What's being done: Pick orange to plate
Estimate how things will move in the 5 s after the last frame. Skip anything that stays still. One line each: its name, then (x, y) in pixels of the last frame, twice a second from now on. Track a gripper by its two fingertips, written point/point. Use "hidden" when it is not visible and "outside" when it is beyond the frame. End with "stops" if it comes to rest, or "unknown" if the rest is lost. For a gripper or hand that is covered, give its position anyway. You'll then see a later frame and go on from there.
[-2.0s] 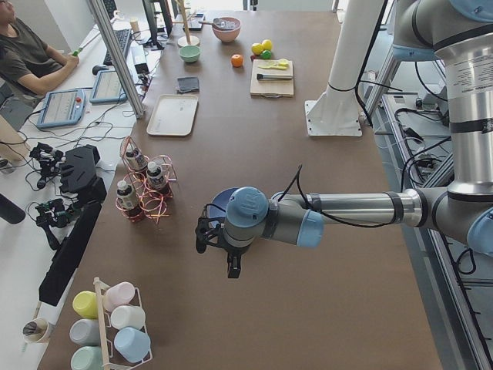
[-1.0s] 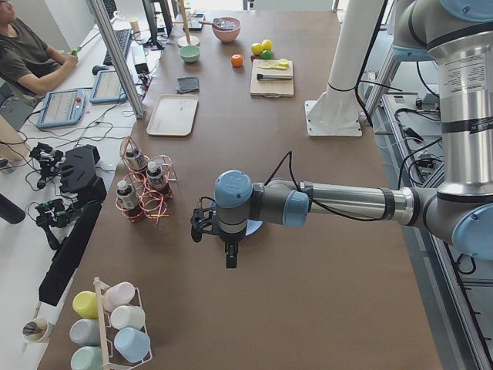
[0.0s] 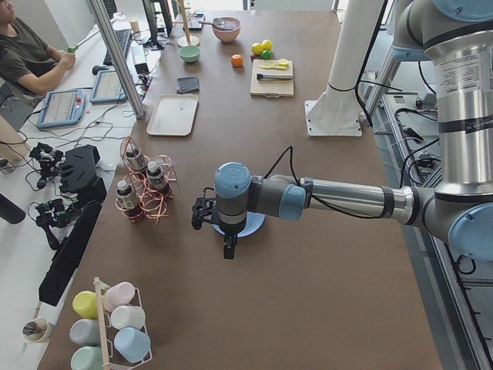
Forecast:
blue plate: (237, 211) (237, 211) (237, 211) (237, 211) (236, 210) (236, 210) (236, 179) (236, 145) (243, 130) (250, 116) (250, 116)
left gripper: (229, 258)/(229, 255) (227, 254)/(227, 251) (226, 249)/(226, 246) (226, 245)/(226, 242) (225, 244)/(226, 240) (225, 242)/(226, 238) (230, 207)/(230, 203) (235, 168)/(235, 164) (245, 150)/(245, 147) (255, 134)/(255, 130) (250, 135)/(250, 132)
right gripper: outside outside outside outside outside outside outside (240, 28)/(240, 25) (238, 45)/(238, 41) (235, 64)/(235, 59) (236, 71)/(236, 66)

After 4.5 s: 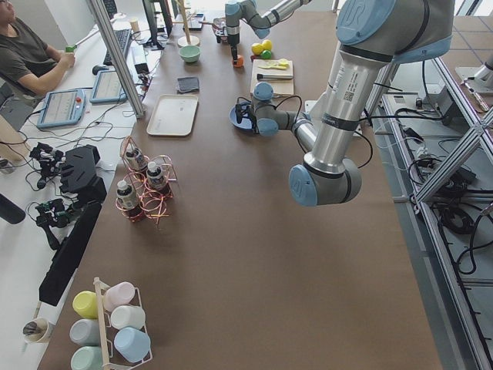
orange fruit: (237, 60) hidden hidden hidden hidden hidden hidden hidden (254, 116) stops
left gripper: (255, 133)/(255, 129) (250, 136)/(250, 132) (245, 138)/(245, 134) (239, 140)/(240, 137) (237, 144)/(238, 141) (235, 148)/(235, 145) (232, 152)/(233, 149) (225, 176)/(226, 173) (217, 205)/(217, 202) (214, 227)/(214, 224) (215, 243)/(215, 240)
right gripper: (235, 65)/(235, 59) (236, 71)/(236, 66) (237, 78)/(237, 73) (238, 85)/(238, 80) (241, 89)/(241, 84) (245, 93)/(245, 88) (249, 96)/(249, 92) (247, 69)/(247, 65) (244, 33)/(244, 31) outside outside

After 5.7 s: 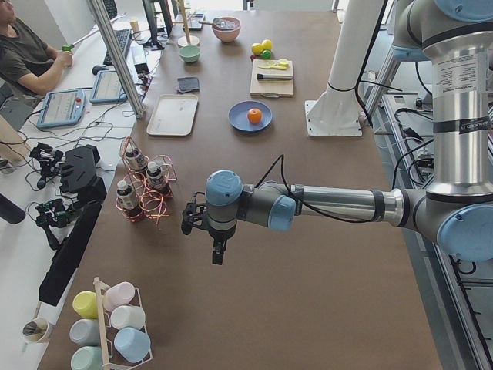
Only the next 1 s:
left gripper: (217, 264)/(217, 261) (223, 272)/(223, 269) (227, 277)/(227, 274)

